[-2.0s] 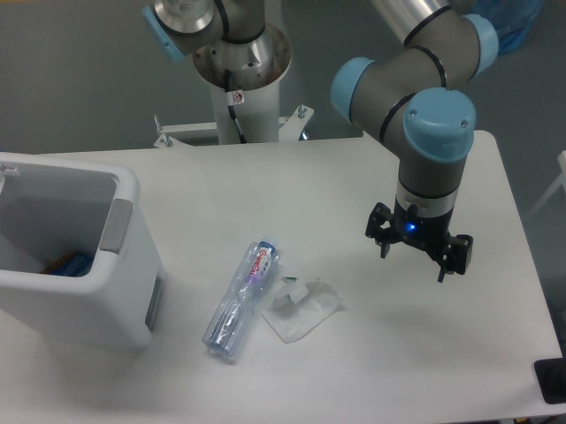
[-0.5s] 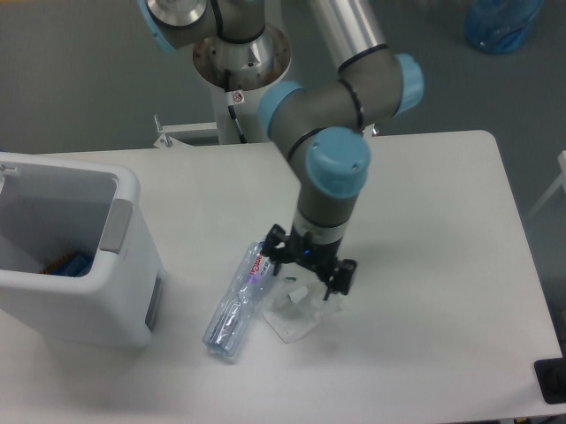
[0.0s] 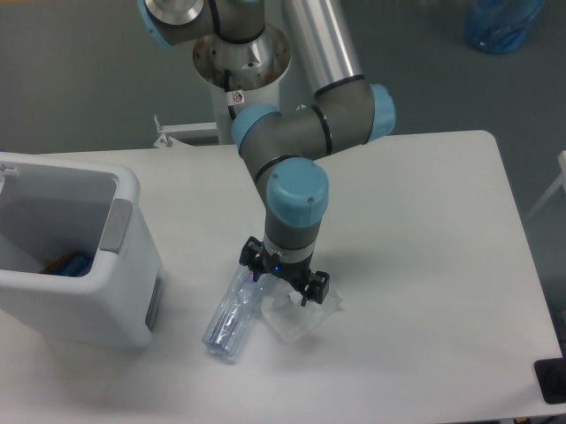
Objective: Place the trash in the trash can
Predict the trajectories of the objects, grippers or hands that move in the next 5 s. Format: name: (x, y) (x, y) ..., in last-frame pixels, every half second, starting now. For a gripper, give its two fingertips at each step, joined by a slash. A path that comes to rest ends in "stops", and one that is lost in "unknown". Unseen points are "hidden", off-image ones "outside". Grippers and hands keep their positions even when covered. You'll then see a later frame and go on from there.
white plastic wrapper: (302, 309) (303, 311) (303, 317) (277, 338) (227, 327) (138, 284) (74, 250) (67, 243) (77, 250) stops
gripper: (304, 301)/(259, 278) (288, 300)/(280, 296) (288, 305)/(288, 305) (267, 320)/(267, 320) (222, 303)/(222, 303) (120, 244)/(120, 244) (52, 213)/(52, 213) (47, 210)/outside (131, 252)/(67, 204) (229, 332)/(171, 299) (242, 346)/(192, 318)

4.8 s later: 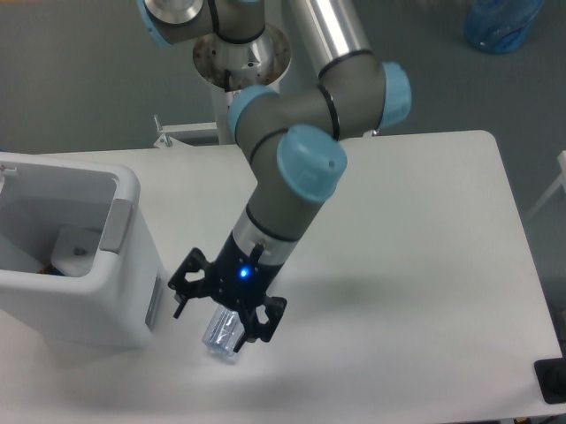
clear plastic bottle: (241, 300) (241, 300) (241, 300) (241, 300) (241, 300) (242, 301) (243, 306) (243, 319) (234, 316) (172, 277) (80, 243)
gripper: (235, 348)/(180, 317) (238, 350)/(192, 320) (251, 350)/(208, 323) (251, 360)/(207, 335) (250, 358)/(208, 334) (239, 355)/(213, 341) (232, 356)/(213, 346) (234, 377)/(210, 367) (231, 378)/(200, 366) (163, 340)/(127, 321) (82, 287)/(41, 262)

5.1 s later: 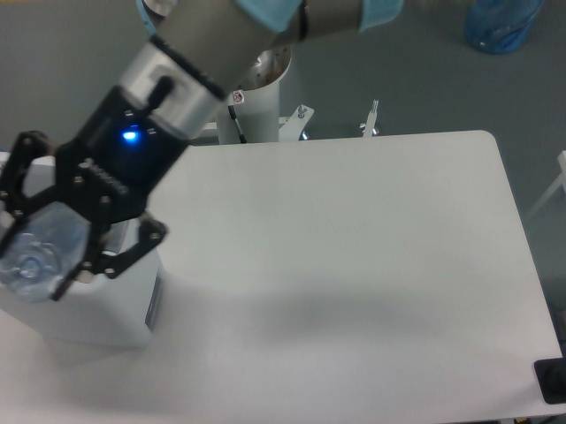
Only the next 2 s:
clear plastic bottle: (58, 237) (45, 244) (41, 256) (42, 265) (42, 266)
gripper: (54, 288)/(14, 262) outside outside (75, 300)/(7, 243) (250, 307)/(177, 264)

